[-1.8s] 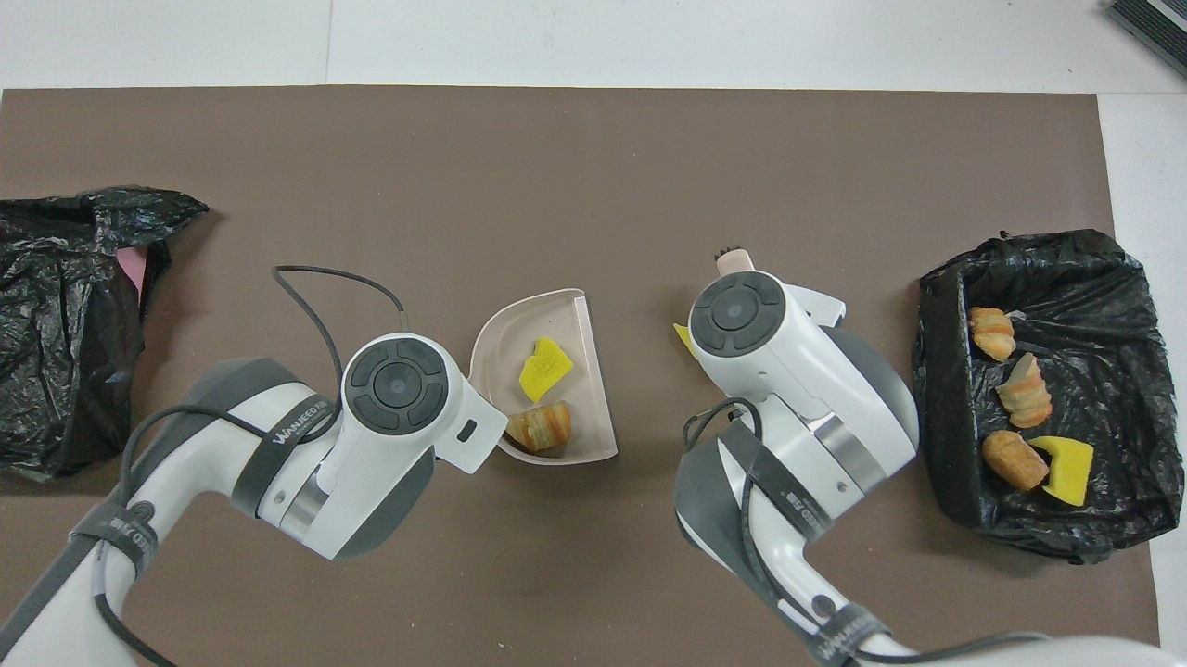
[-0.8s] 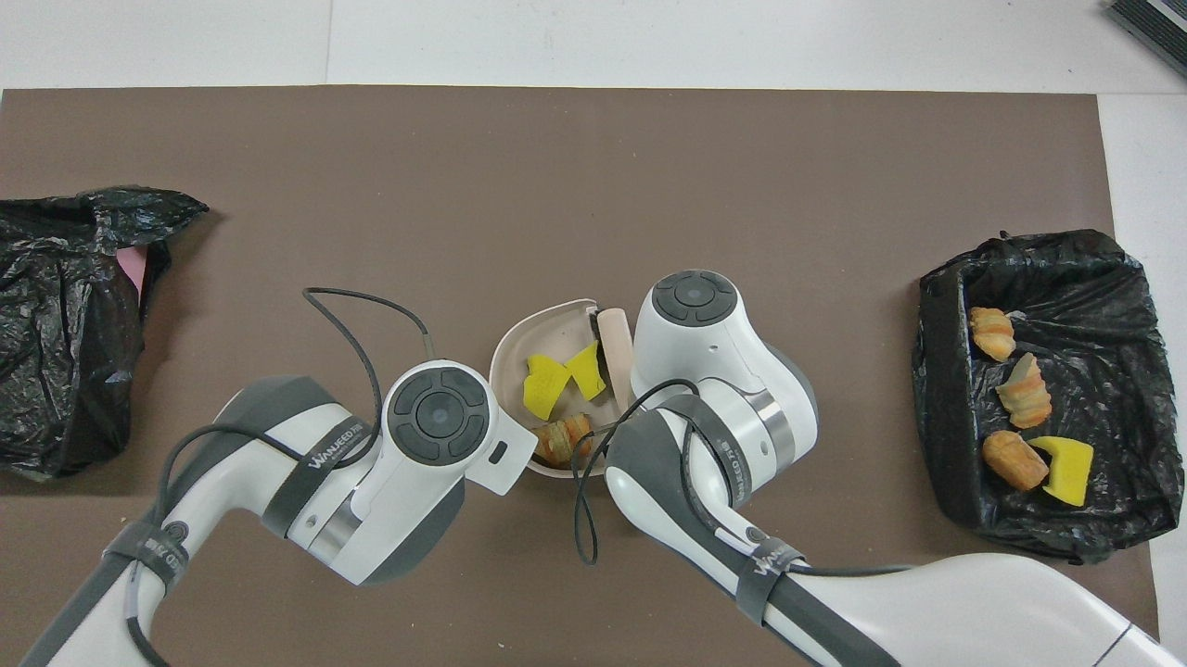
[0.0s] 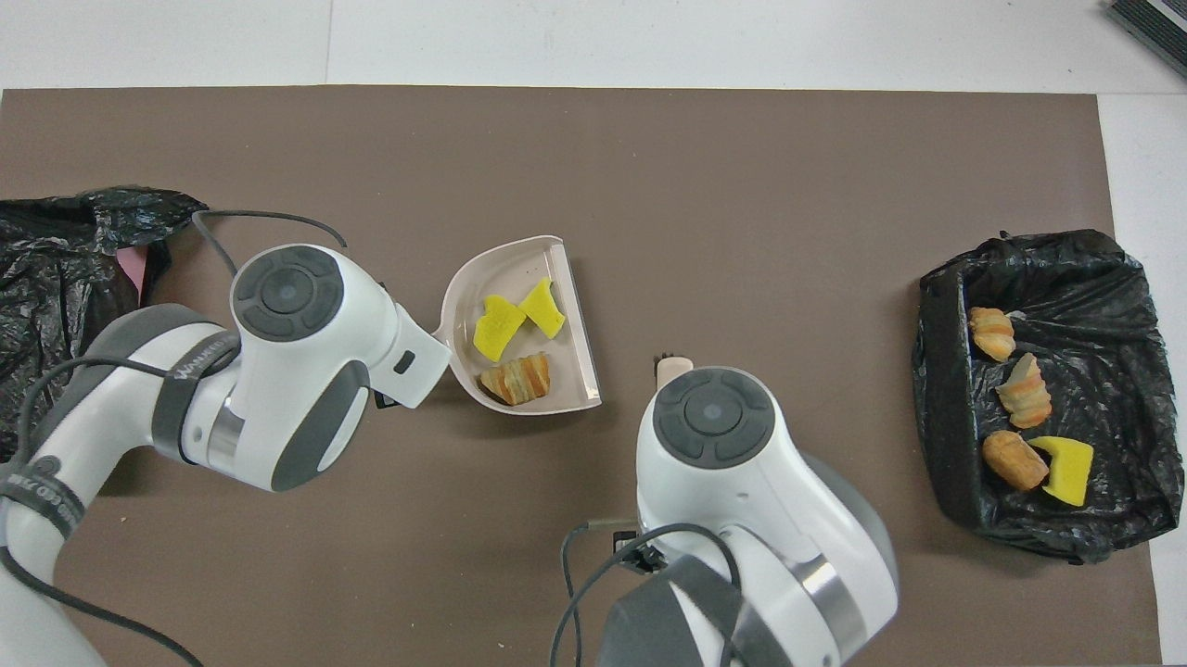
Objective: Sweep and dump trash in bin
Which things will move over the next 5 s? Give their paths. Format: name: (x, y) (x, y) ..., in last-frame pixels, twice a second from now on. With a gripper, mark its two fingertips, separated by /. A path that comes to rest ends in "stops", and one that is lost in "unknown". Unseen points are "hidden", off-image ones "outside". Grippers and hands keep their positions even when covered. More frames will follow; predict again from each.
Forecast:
beige dustpan: (504, 332) (396, 247) (298, 253) (148, 271) (62, 292) (0, 309) (0, 306) hidden hidden (149, 256) (235, 250)
beige hand brush: (675, 471) (618, 542) (617, 551) stops
yellow sponge piece: (497, 326) (387, 249) (289, 253) (140, 268) (95, 276) hidden hidden (7, 303) (9, 308) hidden hidden
yellow sponge piece: (542, 308) (433, 220) (337, 224) (190, 240) (89, 260) (2, 278) hidden (22, 235) (22, 235) (22, 235) hidden
striped croissant piece: (516, 380) (413, 305) (312, 313) (161, 331) (117, 337) hidden hidden (54, 396) stops
robot's left gripper: (379, 346)/(374, 321) (274, 299)/(268, 274) (120, 297)/(117, 269) outside outside outside outside outside outside (66, 358)/(38, 339) (217, 359)/(186, 354)
robot's right gripper: (679, 597)/(655, 598) (635, 629)/(613, 629) (638, 644)/(617, 645) (628, 630)/(608, 630) (638, 578)/(576, 579) (703, 438)/(627, 431) (822, 336)/(742, 326) (1016, 274)/(924, 263) outside/(1091, 315) outside/(1102, 332) outside/(1092, 337)

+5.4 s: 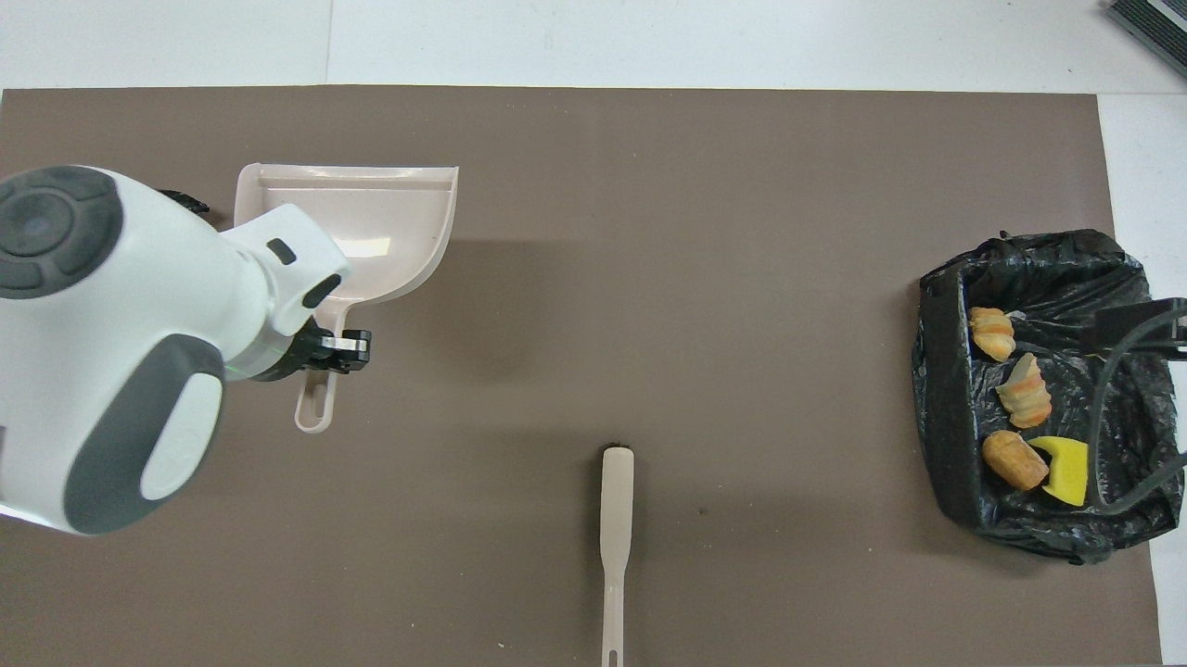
beige dustpan: (343, 250) (473, 266) (547, 276) (573, 285) stops
robot's left gripper: (351, 361)/(320, 360) (498, 368)/(471, 368) (567, 363)/(543, 364) (595, 361)/(559, 362) (562, 316)/(490, 325) (455, 264)/(380, 269) (314, 257)/(236, 255) (184, 265)/(100, 252) (129, 283)/(32, 268) (106, 323)/(5, 309) (97, 319)/outside
robot's right gripper: outside/(1087, 340) outside/(1087, 340) outside/(1086, 341) outside/(1083, 341) outside/(1082, 342) outside/(1081, 342) outside/(1078, 342) (1178, 355)/(1067, 343) (1174, 345)/(1064, 332) stops

